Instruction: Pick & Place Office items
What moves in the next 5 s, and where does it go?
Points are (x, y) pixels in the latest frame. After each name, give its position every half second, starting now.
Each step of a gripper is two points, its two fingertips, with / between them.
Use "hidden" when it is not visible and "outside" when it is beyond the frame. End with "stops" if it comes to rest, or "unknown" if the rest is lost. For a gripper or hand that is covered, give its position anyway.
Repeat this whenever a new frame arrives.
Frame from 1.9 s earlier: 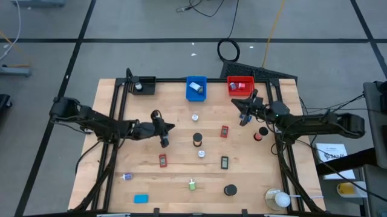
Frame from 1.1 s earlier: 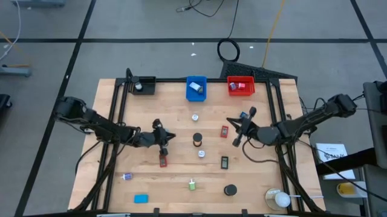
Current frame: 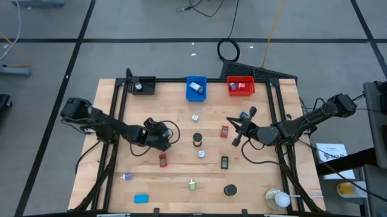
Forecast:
small teal and white bottle: (167, 133) (170, 131) (173, 129) (177, 127) hidden (174, 127) (176, 126) (177, 125) (180, 126) stops
robot's left gripper: (164, 127)/(170, 135) (165, 130)/(167, 134) (176, 124)/(178, 128) (180, 121)/(182, 125) (178, 121)/(180, 125) (170, 120)/(176, 129) (173, 124)/(176, 128) (180, 121)/(182, 125) (184, 122)/(186, 126) (186, 124)/(188, 129) (186, 124)/(188, 129)
robot's right gripper: (227, 118)/(227, 118) (227, 118)/(227, 118) (221, 118)/(221, 118) (206, 118)/(207, 113) (206, 118)/(208, 112) (206, 118)/(208, 112) (206, 118)/(208, 113) (204, 119)/(206, 112) (191, 128)/(192, 120) (184, 129)/(185, 122) (180, 130)/(180, 125)

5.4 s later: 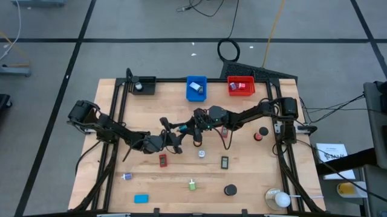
small teal and white bottle: (182, 128) (186, 121) (195, 111) (213, 95) hidden hidden hidden hidden hidden hidden (239, 89)
robot's left gripper: (185, 123)/(189, 131) (179, 123)/(183, 133) (174, 125)/(174, 126) (170, 122)/(170, 123) (170, 120)/(170, 122) (170, 120)/(170, 122) (170, 120)/(170, 122) (170, 120)/(170, 122) (170, 120)/(170, 122) (170, 122)/(170, 124) (173, 122)/(174, 124)
robot's right gripper: (180, 130)/(180, 126) (181, 130)/(181, 126) (192, 110)/(194, 105) (218, 93)/(222, 90) (233, 81)/(237, 80) (235, 86)/(239, 85) (235, 85)/(239, 84) (235, 85)/(240, 83) (235, 84)/(238, 83) (218, 98)/(218, 97) (215, 104)/(215, 104)

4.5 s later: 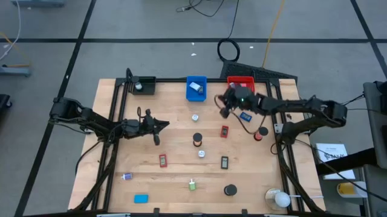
red rectangular eraser: (224, 131) (224, 131) (224, 131) (224, 131) (224, 131) hidden (224, 131) (219, 126) (216, 122) stops
robot's left gripper: (170, 122)/(170, 124) (173, 122)/(174, 124) (178, 134)/(178, 136) (176, 134)/(177, 135) stops
robot's right gripper: (218, 98)/(218, 97) (215, 104)/(215, 104) (215, 106)/(215, 106) (228, 114)/(228, 114) (223, 125)/(226, 122) (219, 133)/(227, 129) (221, 132)/(230, 129) (222, 130)/(228, 127) (222, 129)/(226, 124) (213, 128)/(222, 122) (215, 128)/(219, 124)

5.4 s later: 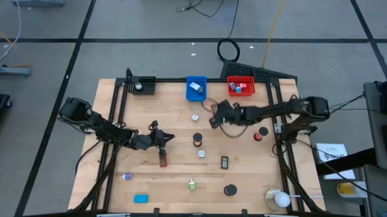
red rectangular eraser: (215, 109) (198, 89) (196, 87) (195, 90) (195, 93) stops
robot's left gripper: (175, 136)/(176, 137) (175, 136)/(176, 137) (175, 136)/(176, 137) (175, 136)/(176, 137) (175, 136)/(176, 137) (175, 136)/(176, 137) (176, 135)/(176, 136) (183, 135)/(183, 137) (191, 132)/(191, 135) (195, 130)/(198, 142) (199, 127)/(203, 140)
robot's right gripper: (214, 113)/(218, 110) (198, 94)/(202, 91) (197, 93)/(200, 90) (196, 97)/(199, 93) (194, 96)/(198, 91) (203, 96)/(204, 94) (224, 102)/(224, 101) (234, 101)/(234, 101) stops

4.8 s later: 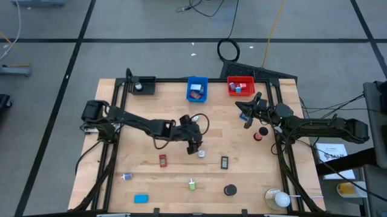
black spool of tan thread: (197, 140) (192, 132) (187, 123) hidden hidden hidden hidden hidden (149, 103) (149, 103) hidden
robot's left gripper: (199, 126)/(203, 141) (199, 129)/(202, 138) (189, 115)/(192, 123) (164, 108)/(169, 113) (151, 98)/(157, 102) (146, 96)/(153, 100) (142, 93)/(153, 99) (144, 93)/(154, 99) (144, 94)/(153, 102) (143, 96)/(148, 101) (140, 75)/(147, 78)

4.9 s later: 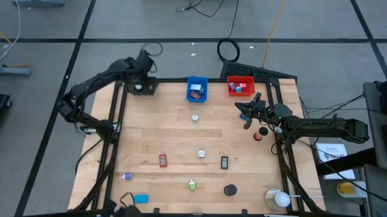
robot's left gripper: (142, 78)/(148, 82) (142, 76)/(149, 79) (143, 77)/(150, 80) (141, 77)/(148, 80) (139, 76)/(149, 80) (141, 72)/(150, 77) (160, 77)/(163, 80) (175, 102)/(175, 102) (174, 113)/(174, 114) stops
robot's right gripper: (235, 104)/(235, 104) (235, 103)/(235, 103) (235, 103)/(235, 103) (235, 104)/(235, 104) (235, 104)/(235, 104) (235, 104)/(235, 104) (235, 104)/(235, 104) (234, 105)/(234, 105) (233, 105)/(233, 105) (230, 114)/(230, 114) (217, 144)/(218, 141)

